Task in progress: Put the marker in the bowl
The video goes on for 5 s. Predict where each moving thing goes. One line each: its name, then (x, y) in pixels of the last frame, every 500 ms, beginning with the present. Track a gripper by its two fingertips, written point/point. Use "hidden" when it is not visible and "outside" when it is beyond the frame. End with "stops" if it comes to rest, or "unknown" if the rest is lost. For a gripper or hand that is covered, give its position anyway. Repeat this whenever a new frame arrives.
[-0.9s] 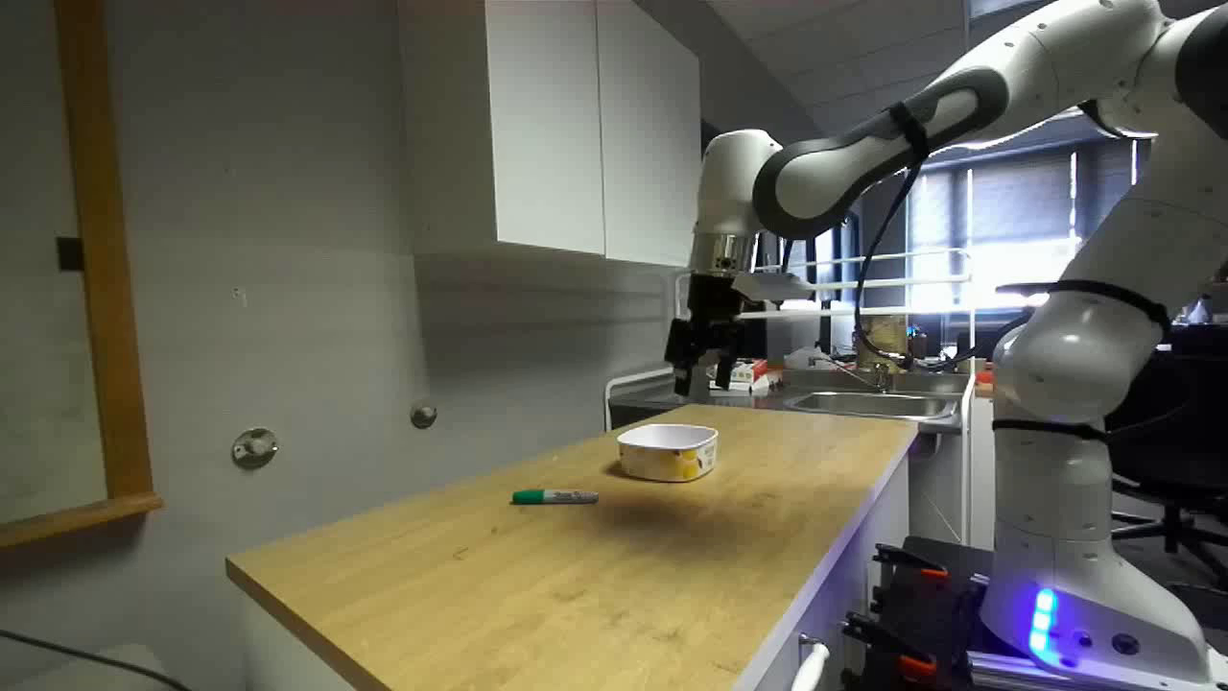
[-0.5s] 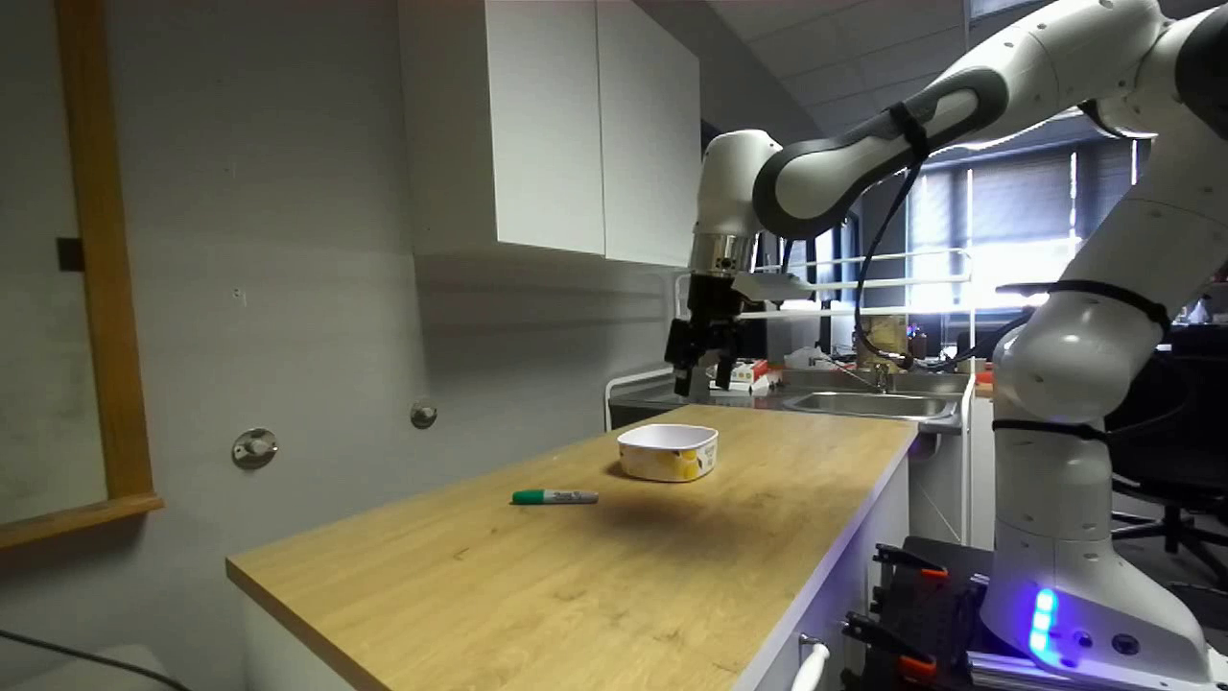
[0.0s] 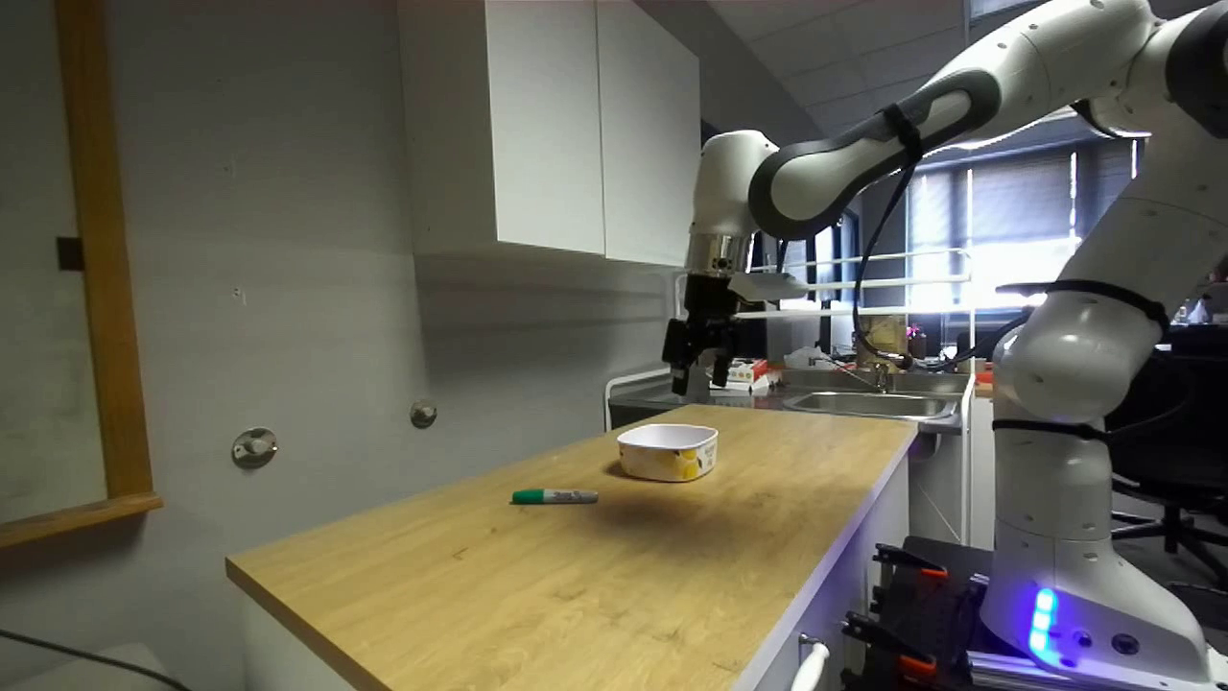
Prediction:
green-capped marker: (555, 497) (555, 497) (555, 497) (555, 497) (555, 497) (555, 497) (556, 497) (550, 500) (532, 491) (534, 432) (591, 394)
gripper: (716, 383)/(680, 391) (676, 389)/(646, 407) (624, 425)/(598, 448) (597, 455)/(579, 475) (604, 459)/(594, 473) (592, 483)/(585, 498) (580, 495)/(573, 509) (576, 500)/(574, 505) (563, 497)/(562, 500) (555, 439)/(552, 442) (610, 396)/(607, 398)

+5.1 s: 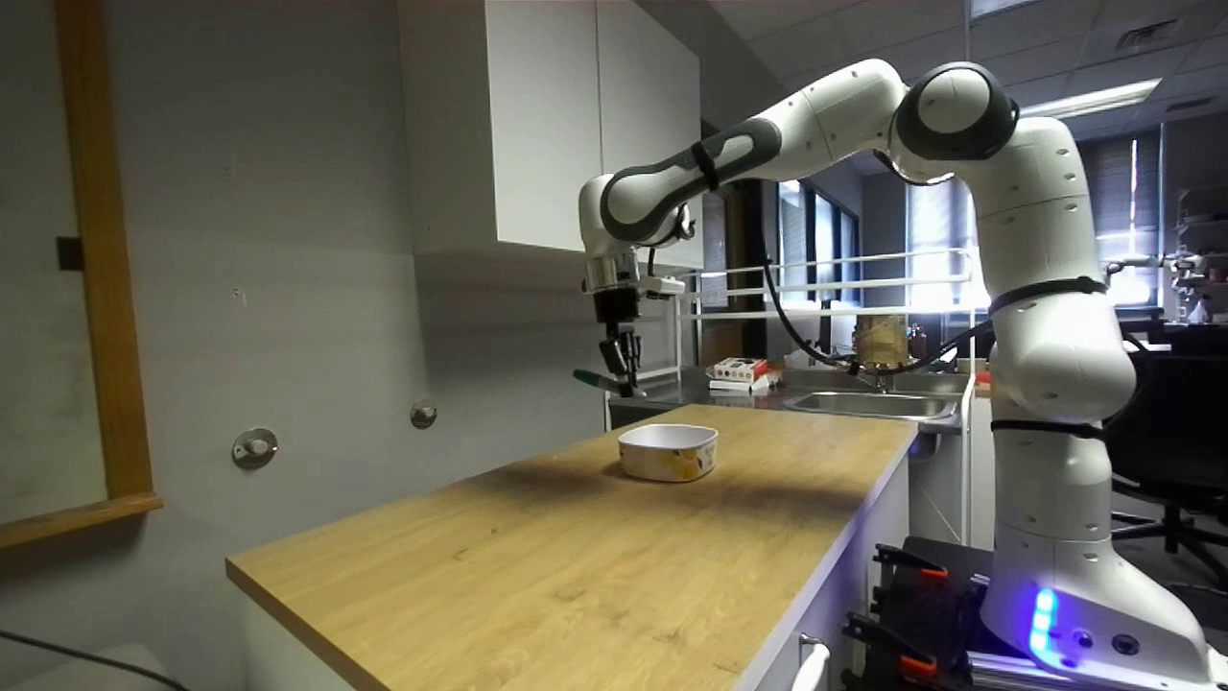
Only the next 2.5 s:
green-capped marker: (610, 386) (663, 393) (673, 409) (675, 421) (674, 443) hidden
gripper: (629, 393)/(626, 395) (683, 400)/(679, 402) (694, 416)/(690, 418) (696, 430)/(692, 432) (698, 428)/(692, 431) (701, 420)/(684, 428)

